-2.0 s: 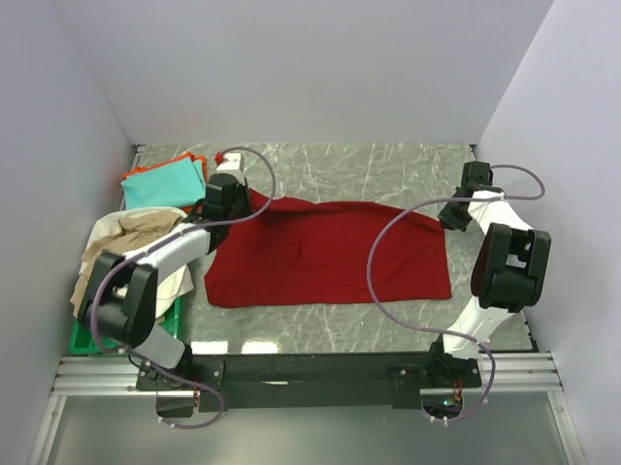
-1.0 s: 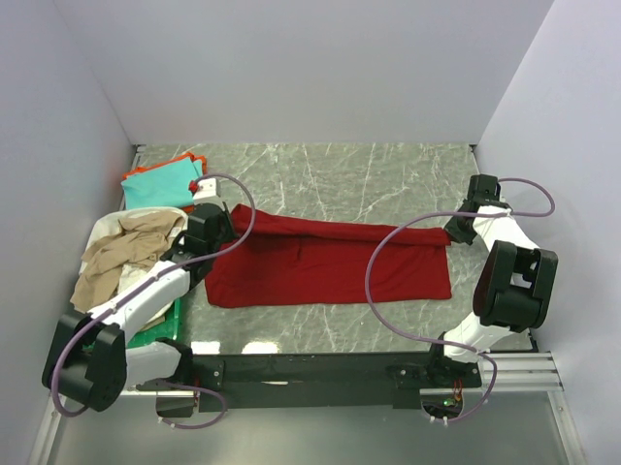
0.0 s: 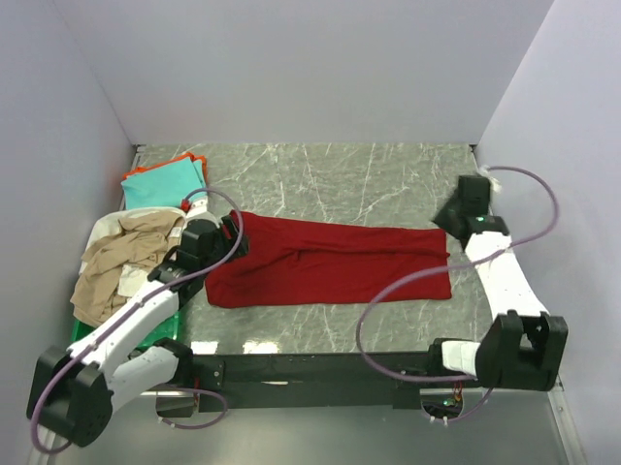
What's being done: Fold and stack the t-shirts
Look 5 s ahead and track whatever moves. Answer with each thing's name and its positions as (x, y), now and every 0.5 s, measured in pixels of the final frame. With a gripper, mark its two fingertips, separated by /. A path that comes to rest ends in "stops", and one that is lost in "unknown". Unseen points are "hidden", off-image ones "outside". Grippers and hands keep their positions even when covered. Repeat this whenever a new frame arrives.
left gripper: (230, 216)/(247, 250) (230, 223)/(246, 255) (227, 227)/(244, 256) (227, 228)/(244, 257) (227, 233)/(243, 261) (227, 240)/(241, 266) (229, 253)/(237, 269) (233, 263)/(237, 269) (239, 270)/(241, 273) (243, 276)/(245, 279) (244, 279)/(246, 284)
right gripper: (434, 220)/(446, 230) (324, 218)/(338, 223) (281, 226)/(295, 228) (278, 230)/(291, 232) (280, 232)/(290, 234) (283, 233)/(290, 236) (285, 235)/(289, 237) (292, 237)/(296, 239) (299, 244)/(303, 246) (303, 248)/(307, 250) (308, 254)/(312, 256)

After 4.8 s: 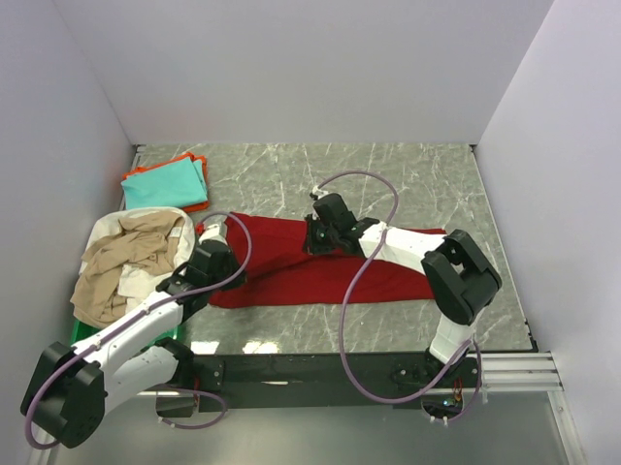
dark red t-shirt: (322, 263) (323, 263) (323, 264) (323, 264) (323, 263) (329, 255) (334, 249) (336, 249) (336, 249) (328, 250) (315, 251)
left gripper: (244, 277)/(245, 281) (245, 282)/(246, 287) (243, 264)/(251, 287) (252, 260)/(263, 281) (267, 248)/(274, 268) (272, 235)/(277, 252) (279, 208)/(282, 225) (278, 199)/(282, 216) (278, 197)/(283, 214) (282, 187)/(288, 204) (287, 170)/(294, 190)
right gripper: (306, 251)/(310, 253) (310, 258)/(314, 260) (315, 268)/(326, 270) (310, 260)/(320, 262) (350, 246)/(361, 247) (374, 250)/(383, 252) (372, 258)/(382, 260) (375, 262)/(385, 265) (372, 268)/(382, 271) (352, 278)/(364, 280) (326, 289)/(341, 291)

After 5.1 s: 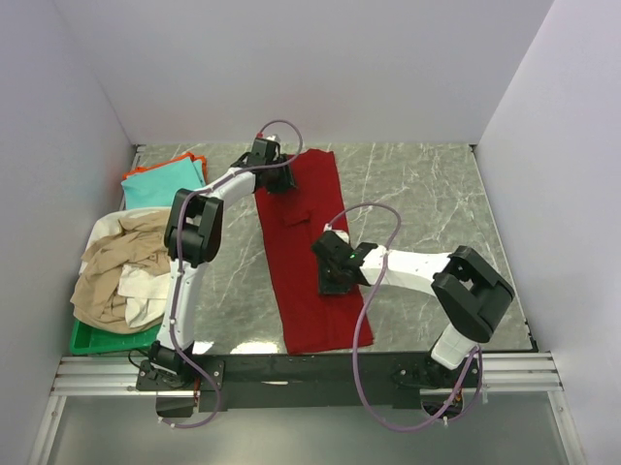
left gripper: (289, 167)/(295, 187) (293, 153)/(302, 179) (283, 125)/(300, 159) (278, 210)/(289, 238) (273, 296)/(278, 319) (270, 326)/(274, 347) (270, 332)/(273, 348) (269, 336)/(272, 349) (269, 338)/(271, 349) stops
right gripper: (320, 293)/(337, 294) (311, 302)/(329, 303) (314, 295)/(335, 295) (328, 319)/(346, 318) (341, 343)/(358, 342) (346, 346)/(359, 345) (346, 346)/(357, 346) (346, 346)/(356, 346) stops

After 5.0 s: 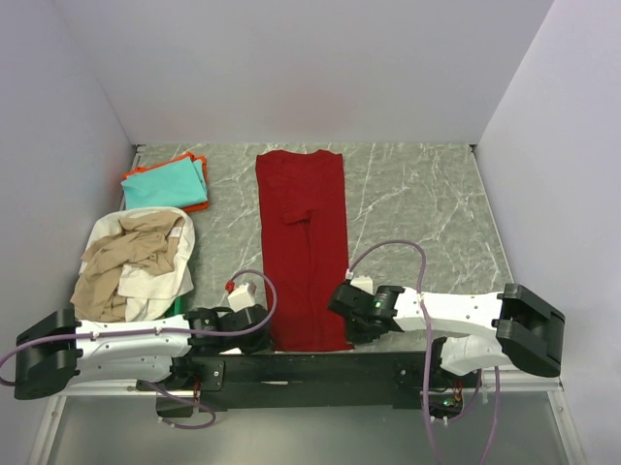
dark red t-shirt: (306, 253) (306, 254) (305, 256) (304, 254) (303, 246) (303, 231) (302, 222) (302, 217) stops
left gripper: (271, 342)/(272, 348) (268, 345)/(269, 349) (265, 349)/(266, 353) (265, 345)/(266, 349) (266, 324)/(267, 328) (266, 289)/(267, 293) (266, 254)/(267, 258) (267, 232)/(268, 235) (265, 215)/(269, 223) (256, 181)/(271, 208) (248, 202)/(265, 233)
right gripper: (348, 342)/(352, 343) (353, 343)/(357, 344) (353, 345)/(357, 346) (353, 342)/(357, 343) (347, 326)/(350, 327) (333, 286)/(337, 288) (329, 249)/(332, 251) (326, 230)/(330, 232) (326, 221)/(334, 223) (323, 205)/(344, 207) (337, 237)/(360, 238)

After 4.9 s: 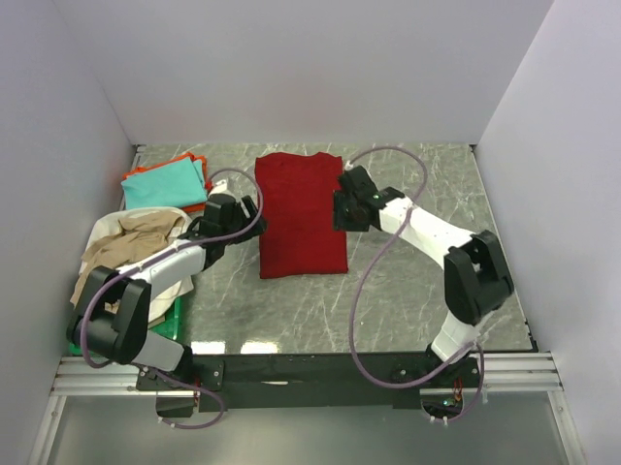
dark red t-shirt: (302, 215) (302, 215) (302, 215) (302, 215) (302, 215) (302, 215) (299, 221) (299, 226) (303, 230) (308, 237) (310, 234)
left gripper: (248, 196)/(266, 227) (246, 220)/(264, 252) (248, 229)/(265, 261) (252, 240)/(265, 271) (257, 250)/(267, 272) (266, 268)/(268, 272) (261, 277)/(262, 281) (262, 283)/(263, 287) (262, 282)/(263, 286) (266, 280)/(266, 284) (268, 264)/(268, 268)
right gripper: (335, 229)/(359, 231) (341, 260)/(361, 262) (341, 267)/(356, 268) (342, 269)/(349, 270) (343, 269)/(347, 270) (343, 269)/(347, 270) (346, 269)/(350, 270) (349, 269)/(353, 270) (355, 271)/(359, 272) (361, 269)/(365, 272) (362, 245)/(364, 248)

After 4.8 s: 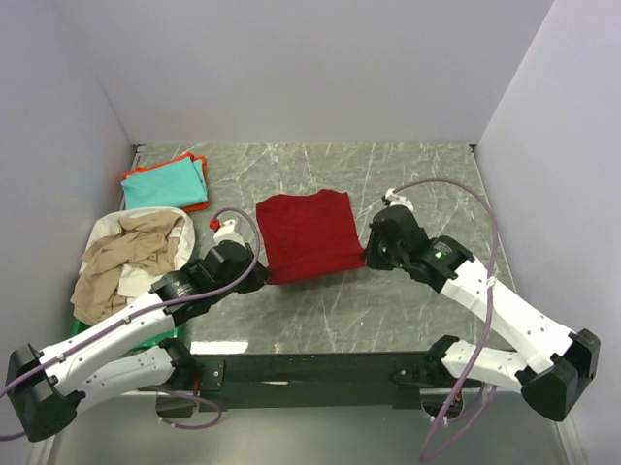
dark red t-shirt: (310, 235) (310, 231) (309, 228) (309, 228) (308, 225) (307, 221) stops
left gripper: (269, 274)/(269, 278) (267, 248)/(267, 252) (264, 229)/(264, 232) (260, 218)/(260, 222) (248, 193)/(259, 208) (236, 168)/(258, 197) (235, 189)/(258, 218) (242, 200)/(270, 227) (242, 199)/(274, 222) (255, 198)/(286, 221) (275, 218)/(283, 226)
right gripper: (365, 258)/(368, 261) (356, 225)/(359, 228) (347, 201)/(351, 204) (338, 193)/(342, 195) (333, 185)/(348, 187) (331, 179)/(358, 182) (326, 200)/(351, 201) (310, 222)/(335, 222) (310, 230)/(335, 229) (309, 231)/(335, 230) (311, 239)/(336, 237)

